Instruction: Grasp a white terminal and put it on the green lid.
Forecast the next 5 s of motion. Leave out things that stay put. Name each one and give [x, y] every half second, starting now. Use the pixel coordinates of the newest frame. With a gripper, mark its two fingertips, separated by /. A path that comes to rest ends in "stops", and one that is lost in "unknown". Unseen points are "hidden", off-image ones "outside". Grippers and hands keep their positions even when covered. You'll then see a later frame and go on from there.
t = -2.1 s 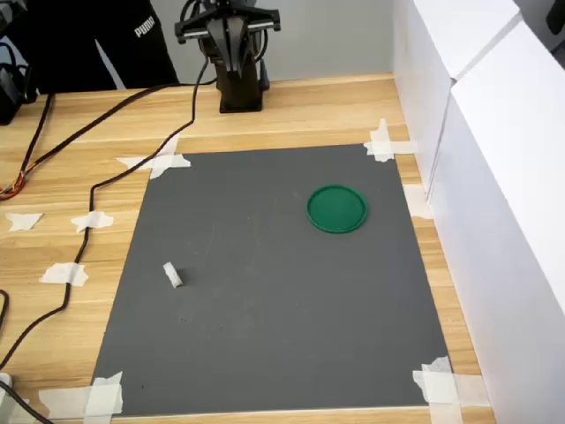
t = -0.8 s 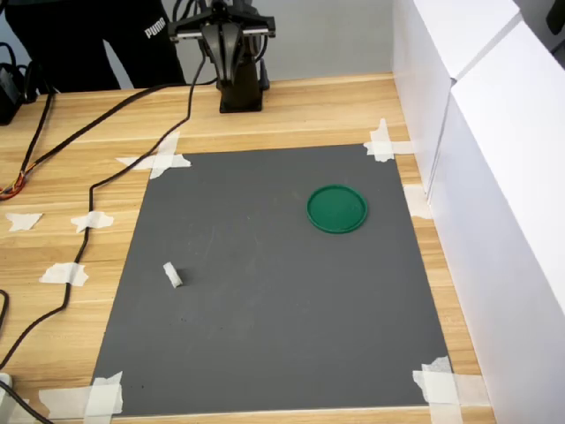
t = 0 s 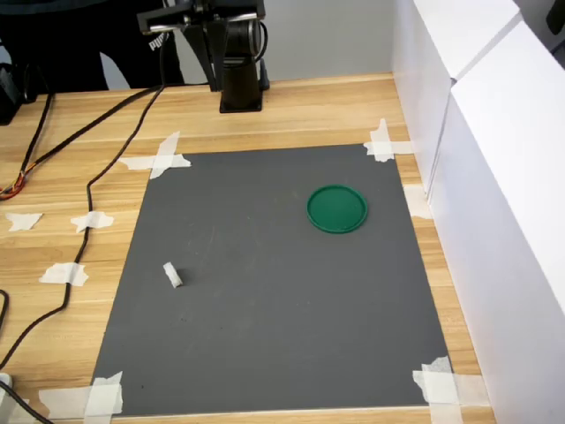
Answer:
white terminal: [173, 275] [173, 275] [173, 275] [173, 275] [173, 275] [173, 275] [173, 275] [173, 275] [173, 275] hidden [169, 246]
gripper: [219, 91]/[219, 91] [227, 115]/[215, 119] [228, 123]/[168, 144] [188, 162]/[126, 189] [174, 203]/[120, 235] [188, 216]/[134, 248] [188, 242]/[136, 273] [195, 256]/[143, 287] [196, 261]/[148, 290] [181, 273]/[170, 279] [170, 243]/[161, 247]

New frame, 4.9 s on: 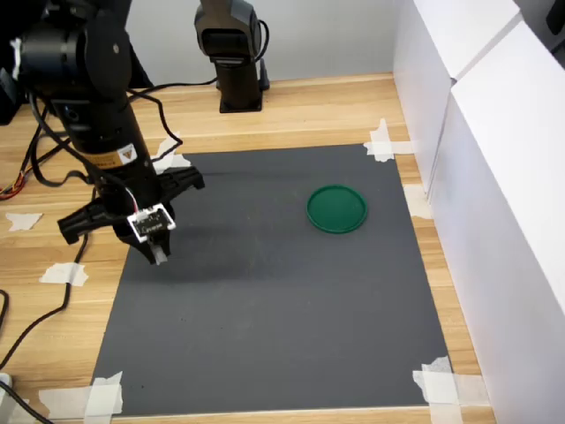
white terminal: [156, 252] [219, 224] [281, 196] [335, 178] [335, 183] hidden [328, 197] stops
gripper: [166, 254]/[157, 258] [249, 191]/[243, 196] [318, 161]/[315, 167] [327, 179]/[325, 184] [333, 187]/[330, 194] [339, 182]/[328, 212] [330, 164]/[311, 180] [246, 102]/[246, 102] [225, 103]/[225, 103] [198, 91]/[198, 91] [198, 71]/[198, 71]

